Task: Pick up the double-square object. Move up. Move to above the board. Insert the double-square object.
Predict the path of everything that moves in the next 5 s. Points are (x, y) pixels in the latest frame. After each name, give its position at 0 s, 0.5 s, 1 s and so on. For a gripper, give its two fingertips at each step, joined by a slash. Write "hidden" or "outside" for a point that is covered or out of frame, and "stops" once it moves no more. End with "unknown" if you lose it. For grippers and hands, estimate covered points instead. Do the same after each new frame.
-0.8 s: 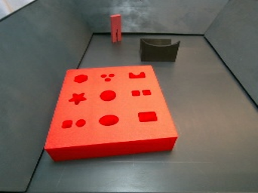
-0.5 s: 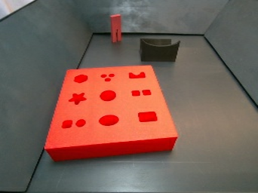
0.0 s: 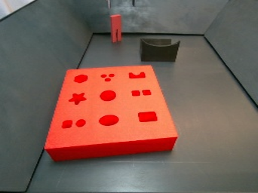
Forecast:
red double-square peg: (116, 28) (116, 28) (117, 28) (117, 29) (117, 29) (116, 28) (117, 20) (115, 8) (112, 0) hidden hidden
gripper: (134, 6)/(112, 8) (130, 11)/(109, 14) (126, 20)/(108, 23) (123, 23)/(112, 25) (121, 24)/(113, 25) (120, 23)/(112, 24) (121, 15)/(112, 17) (120, 1)/(110, 2) outside outside outside

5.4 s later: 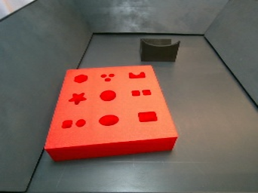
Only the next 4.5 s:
red double-square peg: hidden hidden hidden hidden hidden (140, 10) (141, 35) (141, 57) (142, 71) (145, 77)
gripper: outside outside outside outside outside outside (154, 31)/(134, 31) (152, 51)/(133, 50) (152, 65)/(134, 65) (154, 68)/(137, 69)

